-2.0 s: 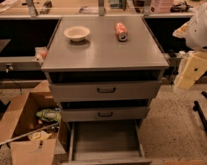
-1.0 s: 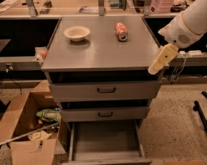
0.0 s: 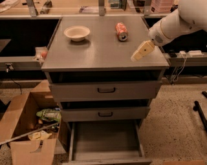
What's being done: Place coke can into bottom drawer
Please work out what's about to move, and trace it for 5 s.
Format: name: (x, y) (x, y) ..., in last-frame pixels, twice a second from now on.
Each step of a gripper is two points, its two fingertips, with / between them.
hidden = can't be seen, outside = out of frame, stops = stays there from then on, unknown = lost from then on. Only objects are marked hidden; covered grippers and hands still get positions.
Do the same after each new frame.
red coke can: (121, 32) (121, 32) (121, 32) (121, 32) (121, 32) (121, 32) (121, 32) (121, 32) (121, 32) (121, 31) (119, 28)
robot gripper: (133, 60)/(133, 57) (126, 52)/(126, 50) (124, 44)/(124, 41) (124, 38)/(124, 36) (119, 37)/(119, 35) (113, 37)/(115, 35) (111, 38)/(113, 35) (111, 36)/(116, 33) (112, 35)/(120, 30) (112, 34)/(122, 27) (112, 32)/(121, 25)

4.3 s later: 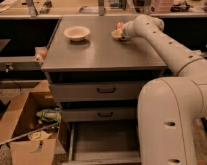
red coke can: (121, 32) (119, 29) (117, 26) (115, 26) (114, 29) (104, 49) (101, 59) (103, 73) (108, 106) (107, 112) (105, 121)
robot gripper: (113, 34)/(122, 28) (112, 32)/(122, 26) (112, 30)/(121, 23) (111, 30)/(120, 22) (110, 34)/(118, 24) (102, 56)/(109, 41) (99, 67)/(104, 51) (102, 81)/(106, 65) (107, 113)/(110, 97) (107, 119)/(109, 104) (106, 128)/(107, 113)

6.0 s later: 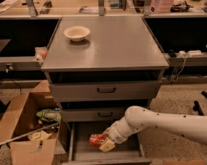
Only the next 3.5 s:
red coke can: (100, 141) (96, 145) (91, 151) (90, 150) (89, 147) (89, 146) (89, 145) (90, 144)
robot gripper: (100, 148)/(103, 134) (96, 152)/(99, 138) (91, 157)/(94, 144) (90, 156)/(93, 143) (88, 152)/(93, 141) (88, 152)/(93, 141) (88, 150)/(93, 141) (89, 150)/(94, 140)

